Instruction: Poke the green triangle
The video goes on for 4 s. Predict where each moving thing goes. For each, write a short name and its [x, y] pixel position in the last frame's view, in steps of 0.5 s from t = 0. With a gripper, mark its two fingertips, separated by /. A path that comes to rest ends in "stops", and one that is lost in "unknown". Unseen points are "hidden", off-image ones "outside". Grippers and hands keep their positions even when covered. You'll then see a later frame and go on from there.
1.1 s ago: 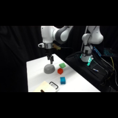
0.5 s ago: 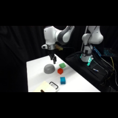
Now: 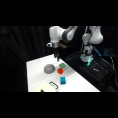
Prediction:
black robot gripper: [58, 61]/[55, 58] [62, 59]/[59, 56] [62, 59]/[61, 58] [63, 61]/[62, 61] [63, 65]/[62, 65] [62, 66]/[62, 66] [62, 65]/[61, 64] [61, 60]/[61, 60] [61, 55]/[60, 55]

